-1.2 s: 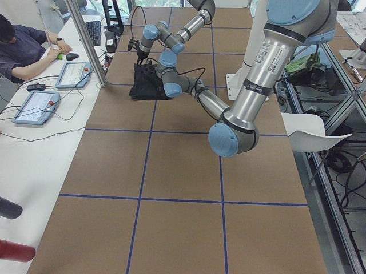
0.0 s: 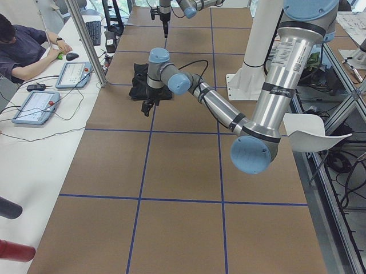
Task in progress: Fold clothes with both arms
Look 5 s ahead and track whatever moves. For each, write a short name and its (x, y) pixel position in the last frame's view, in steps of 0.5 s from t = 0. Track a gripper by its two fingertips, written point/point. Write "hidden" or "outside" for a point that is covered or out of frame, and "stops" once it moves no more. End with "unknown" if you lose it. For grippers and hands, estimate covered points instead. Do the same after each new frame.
robot's left gripper: (146, 116)/(156, 106) (141, 141)/(153, 129) (141, 174)/(150, 157) (153, 192)/(162, 173) (155, 199)/(164, 180) (160, 207)/(168, 186) (168, 209)/(174, 188) (167, 205)/(174, 184) stops
robot's right gripper: (166, 37)/(165, 30) (177, 18)/(174, 12) (188, 6)/(186, 1) (196, 3)/outside (191, 2)/outside stops

